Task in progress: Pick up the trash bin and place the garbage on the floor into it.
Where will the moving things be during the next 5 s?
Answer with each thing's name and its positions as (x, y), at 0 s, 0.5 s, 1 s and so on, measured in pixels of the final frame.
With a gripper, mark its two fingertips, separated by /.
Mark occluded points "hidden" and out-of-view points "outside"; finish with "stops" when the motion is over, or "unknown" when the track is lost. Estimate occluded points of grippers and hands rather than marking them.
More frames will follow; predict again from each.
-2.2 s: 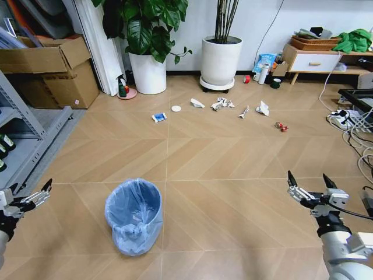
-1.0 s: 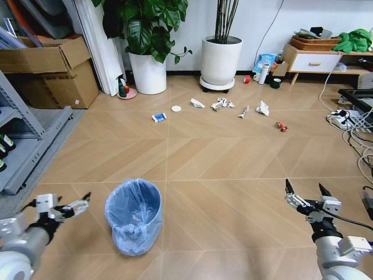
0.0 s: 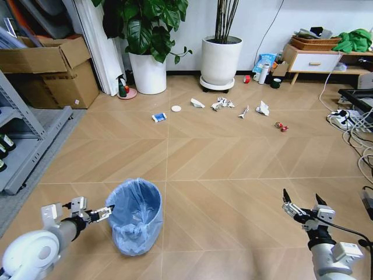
trash bin with blue liner: (134, 216) (134, 216) (135, 217) (136, 217) (131, 209) (108, 195) stops
blue and white wrapper: (159, 117) (159, 117) (159, 117) (159, 117) (159, 117) (159, 118) (159, 122) (161, 132) (164, 143) (170, 157) (179, 172)
round white lid: (176, 108) (176, 108) (176, 108) (176, 108) (176, 108) (176, 109) (177, 112) (179, 121) (183, 130) (191, 142) (200, 154)
folded white paper: (198, 103) (198, 103) (198, 103) (198, 103) (198, 103) (198, 104) (199, 107) (202, 115) (208, 124) (217, 134) (227, 145)
robot's left gripper: (90, 212)/(111, 206) (102, 205)/(119, 201) (104, 202)/(119, 198) (113, 204)/(118, 202) (112, 199)/(112, 199) (80, 189)/(80, 189) (77, 192)/(77, 191) (79, 191)/(79, 191) stops
robot's right gripper: (314, 194)/(286, 191) (317, 197)/(289, 193) (318, 197)/(290, 192) (320, 197)/(291, 192) (322, 195)/(293, 190) (306, 199)/(279, 196) (301, 200)/(275, 197) stops

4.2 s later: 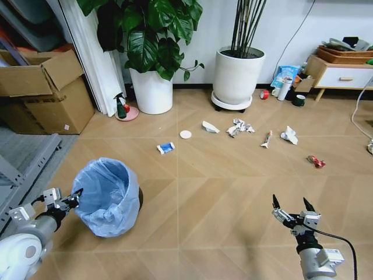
trash bin with blue liner: (107, 197) (107, 197) (107, 197) (107, 196) (107, 196) (107, 196) (107, 198) (108, 201) (110, 204) stops
blue and white wrapper: (166, 148) (174, 163) (182, 178) (192, 195) (206, 219) (217, 241) stops
round white lid: (185, 134) (195, 147) (204, 159) (214, 173) (228, 191) (239, 209) stops
folded white paper: (210, 127) (221, 138) (231, 150) (243, 162) (259, 179) (272, 194) stops
robot's right gripper: (301, 198)/(275, 196) (302, 198)/(276, 196) (302, 198)/(276, 195) (301, 198)/(276, 195) (300, 197)/(274, 195) (284, 199)/(261, 199) (274, 197)/(253, 202) (264, 210)/(254, 227) (246, 225)/(243, 245) (234, 229)/(231, 249) (222, 226)/(221, 246)

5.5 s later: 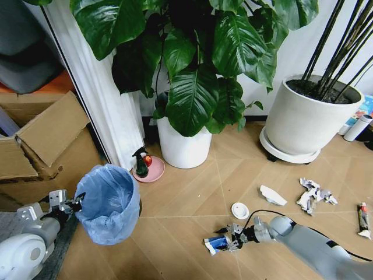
trash bin with blue liner: (108, 204) (109, 203) (118, 206) (131, 208) (140, 204) (143, 198) (140, 199) (137, 200) (136, 201) (134, 199) (133, 199)
blue and white wrapper: (217, 244) (219, 244) (205, 207) (188, 167) (158, 160) (140, 184) (143, 205) (141, 206) (140, 206) (137, 205) (137, 205)
robot's left gripper: (82, 195)/(82, 194) (83, 194)/(83, 194) (90, 194)/(91, 194) (110, 193)/(110, 193) (122, 186)/(122, 186) (123, 182)/(123, 182) (120, 182)/(120, 182) (114, 184)/(114, 184) (113, 185)/(114, 185) (111, 184)/(111, 184) (110, 184)/(110, 184)
robot's right gripper: (217, 234)/(217, 248) (219, 242)/(219, 243) (217, 230)/(217, 230) (194, 156)/(194, 156) (158, 156)/(158, 156) (143, 173)/(142, 176) (158, 164)/(153, 176) (228, 182)/(212, 189) (244, 208)/(227, 212) (241, 210)/(224, 213) (234, 213)/(223, 215)

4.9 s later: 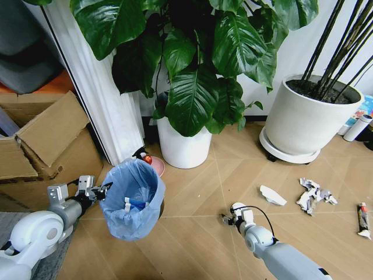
trash bin with blue liner: (132, 199) (134, 200) (137, 202) (139, 204) (139, 203) (139, 203) (139, 202) (138, 203) (138, 204) (134, 202) (130, 201)
blue and white wrapper: (136, 205) (139, 206) (141, 207) (143, 209) (143, 209) (143, 208) (143, 208) (143, 207) (143, 207) (139, 205) (136, 205)
round white lid: (239, 211) (219, 191) (200, 171) (180, 152) (164, 161) (147, 171) (136, 185) (138, 198) (140, 211) (137, 212) (134, 211)
robot's left gripper: (110, 184)/(110, 184) (110, 184)/(110, 184) (109, 184)/(110, 184) (116, 188)/(116, 188) (116, 187)/(116, 187) (117, 187)/(117, 187) (118, 186)/(118, 186) (119, 187)/(119, 187) (117, 188)/(117, 188) (110, 188)/(110, 188) (106, 189)/(107, 189)
robot's right gripper: (235, 212)/(222, 215) (233, 214)/(228, 214) (232, 213)/(232, 213) (176, 156)/(176, 156) (136, 164)/(136, 164) (139, 176)/(139, 176) (140, 187)/(140, 191) (140, 172)/(140, 189) (174, 149)/(163, 164) (230, 172)/(214, 179) (262, 184)/(245, 188)

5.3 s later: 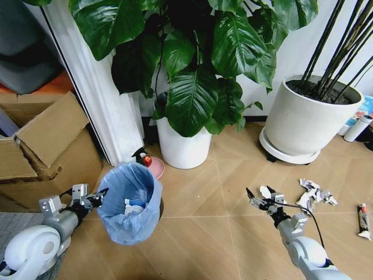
folded white paper: (273, 195) (264, 196) (255, 196) (246, 197) (235, 197) (225, 197) (216, 197) (206, 198) (199, 198) stops
robot's right gripper: (265, 186)/(248, 189) (261, 188)/(244, 190) (262, 189)/(245, 191) (261, 190)/(244, 192) (262, 190)/(245, 192) (263, 192)/(246, 195) (263, 193)/(246, 195) (263, 193)/(246, 195) (246, 197)/(231, 204) (215, 203)/(204, 215) (206, 197)/(195, 208)

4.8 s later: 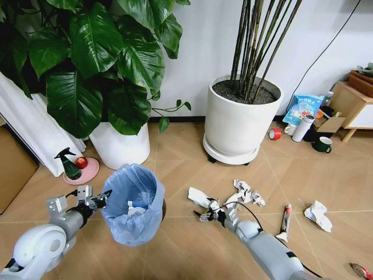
trash bin with blue liner: (133, 204) (134, 204) (133, 203) (132, 203) (138, 203) (145, 203) stops
blue and white wrapper: (139, 207) (140, 207) (138, 206) (138, 206) (143, 206) (149, 206) stops
round white lid: (138, 213) (138, 213) (137, 213) (136, 212) (141, 213) (147, 213) stops
folded white paper: (200, 198) (200, 198) (201, 198) (202, 195) (194, 170) (181, 147) (160, 161) (146, 172) (147, 181) (154, 195) (154, 197)
robot's left gripper: (109, 192)/(109, 192) (110, 191)/(110, 191) (108, 190)/(108, 190) (107, 190)/(108, 190) (111, 188)/(111, 188) (123, 187)/(124, 187) (124, 186)/(124, 186) stops
robot's right gripper: (206, 200)/(195, 212) (205, 199)/(196, 206) (199, 202)/(198, 204) (201, 205)/(201, 205) (213, 178)/(212, 178) (181, 152)/(181, 152) (160, 172)/(160, 172) (155, 181)/(155, 181) (154, 179)/(154, 184) (160, 162)/(160, 180) (166, 155)/(163, 177)

